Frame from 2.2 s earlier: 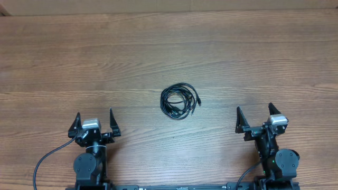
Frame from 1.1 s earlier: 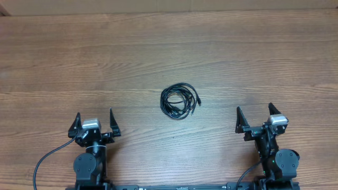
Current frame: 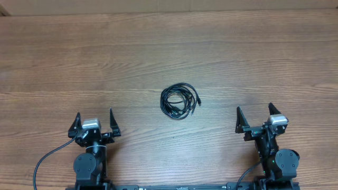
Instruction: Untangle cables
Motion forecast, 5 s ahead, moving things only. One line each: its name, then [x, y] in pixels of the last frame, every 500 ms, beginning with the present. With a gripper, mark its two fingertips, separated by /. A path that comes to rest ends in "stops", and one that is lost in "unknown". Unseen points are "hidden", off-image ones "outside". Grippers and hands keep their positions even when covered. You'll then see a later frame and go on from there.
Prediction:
robot's left gripper: [80, 114]/[110, 110] [80, 114]/[110, 110] [80, 114]/[110, 110] [80, 114]/[110, 110] [80, 114]/[110, 110] [80, 114]/[110, 110] [80, 114]/[110, 110] [80, 114]/[110, 110] [80, 114]/[110, 110] [85, 102]/[118, 107] [88, 81]/[124, 94]

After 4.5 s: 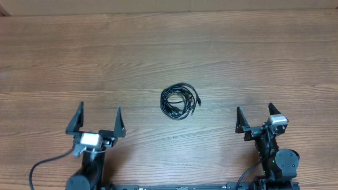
long black cable: [180, 100] [180, 100] [180, 100] [180, 100] [180, 100] [180, 100] [180, 100] [180, 101] [189, 92] [191, 78] [193, 64]
black USB cable: [179, 101] [179, 101] [179, 101] [179, 101] [179, 101] [179, 101] [179, 101] [179, 102] [187, 98] [189, 95] [190, 93]
thin black cable: [180, 101] [180, 101] [180, 101] [180, 101] [180, 101] [180, 101] [180, 101] [180, 102] [189, 98] [192, 94] [194, 92]
robot's left gripper: [85, 102]/[118, 107] [88, 81]/[124, 94] [132, 59]/[153, 73] [158, 72]/[182, 85] [176, 92]/[192, 105] [174, 97]/[186, 107] [176, 95]/[188, 106] [184, 99]/[184, 99] [201, 65]/[201, 65] [207, 25]/[207, 25] outside

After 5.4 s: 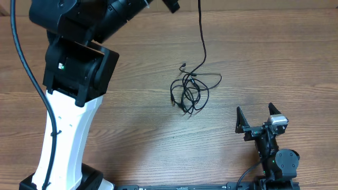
long black cable: [195, 53] [189, 46] [183, 43] [182, 38] [171, 36] [154, 39] [154, 37] [141, 44] [129, 62] [122, 61] [121, 62]
black USB cable: [190, 93] [194, 99] [198, 103] [200, 101] [198, 100] [196, 96] stops
thin black cable: [195, 93] [198, 97] [202, 97] [202, 96] stops
robot's left gripper: outside outside outside outside outside outside outside outside [73, 11]/outside [125, 49]/[149, 38] [154, 79]/[174, 64]

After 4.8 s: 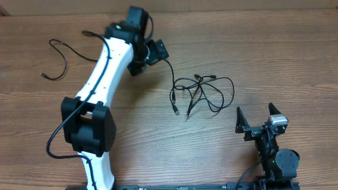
long black cable: [121, 62] [121, 62] [121, 62] [121, 62] [123, 63] [124, 58] [136, 53] [148, 43] [126, 35] [87, 32] [55, 30]
black USB cable: [198, 95] [198, 95] [198, 95] [198, 95] [198, 95] [197, 94] [198, 95] [208, 96] [213, 96] stops
robot's left gripper: [143, 70]/[165, 57] [171, 90]/[187, 76] [175, 91]/[183, 83] [176, 91]/[183, 84] [180, 87]/[180, 87] [181, 59]/[181, 59] [192, 41]/[192, 41] [195, 21]/[195, 21] [151, 11]/[151, 11] outside [49, 17]/[49, 16]

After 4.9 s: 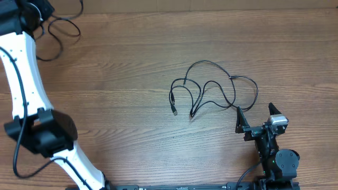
black USB cable: [213, 97] [213, 97] [213, 97] [213, 97] [213, 97] [213, 97] [213, 97] [213, 93] [216, 77] [218, 61] [224, 46]
robot's left gripper: [43, 7]/[44, 7] [49, 33]/[49, 33] [33, 40]/[33, 40] [32, 34]/[41, 28] [47, 10]/outside [135, 43]/[151, 38] [188, 75]/[204, 82] [195, 87]/[207, 92] [203, 94]/[203, 94] [225, 46]/[225, 46] [240, 2]/[240, 2]

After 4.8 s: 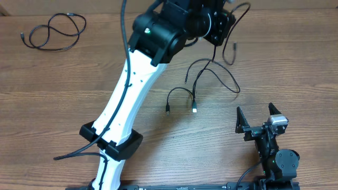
black USB cable: [220, 52] [231, 37] [242, 23] [237, 17] [132, 25] [86, 32] [85, 51] [68, 70] [55, 84] [52, 88] [52, 89]
thin black cable: [203, 83] [201, 85] [199, 87] stops
robot's left gripper: [234, 22]/[234, 22] outside outside outside outside outside [70, 13]/[70, 12] [44, 29]/[44, 29] [22, 56]/[22, 56] [8, 67]/[8, 67] [10, 89]/[14, 75]

